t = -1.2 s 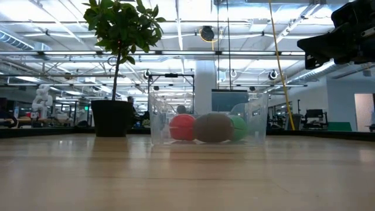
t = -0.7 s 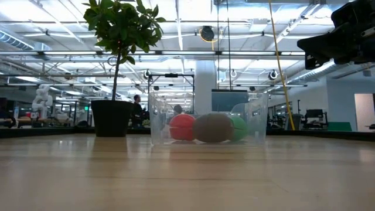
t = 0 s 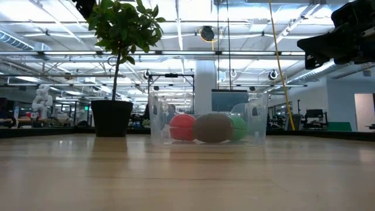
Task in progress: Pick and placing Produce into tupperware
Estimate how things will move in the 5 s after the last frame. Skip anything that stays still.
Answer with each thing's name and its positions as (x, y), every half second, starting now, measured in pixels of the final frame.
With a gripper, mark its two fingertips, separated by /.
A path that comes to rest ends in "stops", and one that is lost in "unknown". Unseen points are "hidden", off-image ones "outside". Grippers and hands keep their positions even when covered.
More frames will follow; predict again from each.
robot's left gripper: outside outside (91, 11)/(91, 10) (97, 32)/(97, 32) (95, 47)/(95, 47) (92, 52)/(92, 52) stops
robot's right gripper: (298, 46)/(298, 46) (298, 44)/(298, 44) (298, 38)/(298, 38) (298, 37)/(298, 37) (294, 42)/(294, 42) stops

